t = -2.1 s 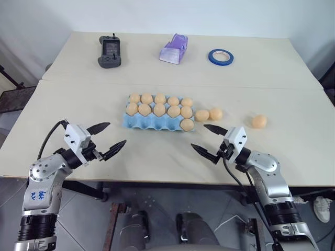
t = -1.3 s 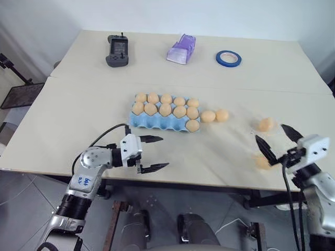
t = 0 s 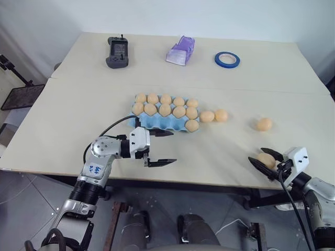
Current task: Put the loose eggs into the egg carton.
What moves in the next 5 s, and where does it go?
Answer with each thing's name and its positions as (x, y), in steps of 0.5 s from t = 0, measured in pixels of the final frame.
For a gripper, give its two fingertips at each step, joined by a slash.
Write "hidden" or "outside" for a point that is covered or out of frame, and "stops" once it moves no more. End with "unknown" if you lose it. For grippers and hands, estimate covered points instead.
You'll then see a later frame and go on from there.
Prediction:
brown egg: (265, 161) (220, 128) (185, 121) (179, 122) (178, 122) (178, 122) (178, 121) (174, 122) (174, 122) hidden (176, 121)
brown egg: (264, 124) (264, 124) (267, 125) (269, 125) (267, 124) (265, 124) (261, 122) (225, 109) (166, 114) (161, 121) (162, 121)
left gripper: (174, 134)/(177, 160) (152, 133)/(159, 157) (139, 134)/(148, 155) (148, 134)/(157, 157) (175, 134)/(181, 159) (186, 132)/(191, 157) (180, 130)/(185, 154) (154, 132)/(163, 154) (124, 133)/(137, 153) (127, 135)/(140, 154) (139, 134)/(152, 155)
right gripper: (248, 157)/(261, 149) (203, 126)/(211, 118) (168, 122)/(179, 108) (193, 128)/(209, 111) (239, 138)/(260, 128) (254, 132)/(275, 128) (247, 117)/(263, 114) (211, 109)/(221, 102) (152, 117)/(161, 105) (156, 126)/(170, 108) (185, 127)/(201, 109)

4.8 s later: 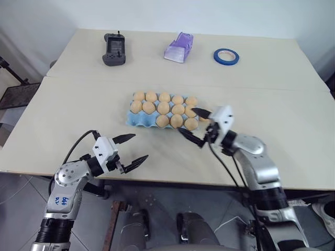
brown egg: hidden hidden (219, 115) (224, 112) (222, 112) (219, 109) (166, 104) (142, 115) (147, 120) (144, 121) (143, 121)
left gripper: (136, 135)/(149, 155) (145, 134)/(156, 155) (154, 133)/(164, 154) (153, 132)/(164, 154) (150, 130)/(162, 152) (147, 132)/(160, 152) (119, 135)/(136, 152) (110, 136)/(129, 152) (119, 132)/(137, 150) (141, 127)/(155, 147) (148, 126)/(160, 147)
right gripper: (177, 128)/(191, 109) (198, 125)/(215, 110) (218, 122)/(239, 112) (215, 115)/(235, 107) (212, 112)/(227, 107) (209, 109)/(225, 105) (157, 107)/(170, 97) (135, 119)/(147, 108) (151, 121)/(163, 100) (197, 129)/(213, 115) (208, 128)/(221, 113)

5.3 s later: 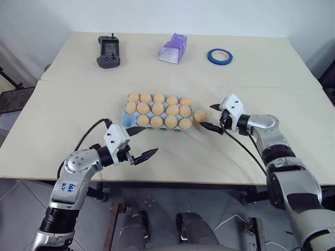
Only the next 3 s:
brown egg: (200, 116) (203, 115) (183, 112) (143, 113) (124, 118) stops
left gripper: (146, 128)/(159, 149) (142, 128)/(156, 148) (121, 134)/(137, 152) (104, 140)/(122, 155) (102, 140)/(122, 154) (105, 137)/(124, 152) (109, 132)/(128, 147)
right gripper: (199, 123)/(209, 106) (195, 119)/(202, 108) (173, 116)/(176, 105) (133, 118)/(137, 106) (114, 119)/(124, 104) (145, 125)/(158, 107) (200, 135)/(212, 117)

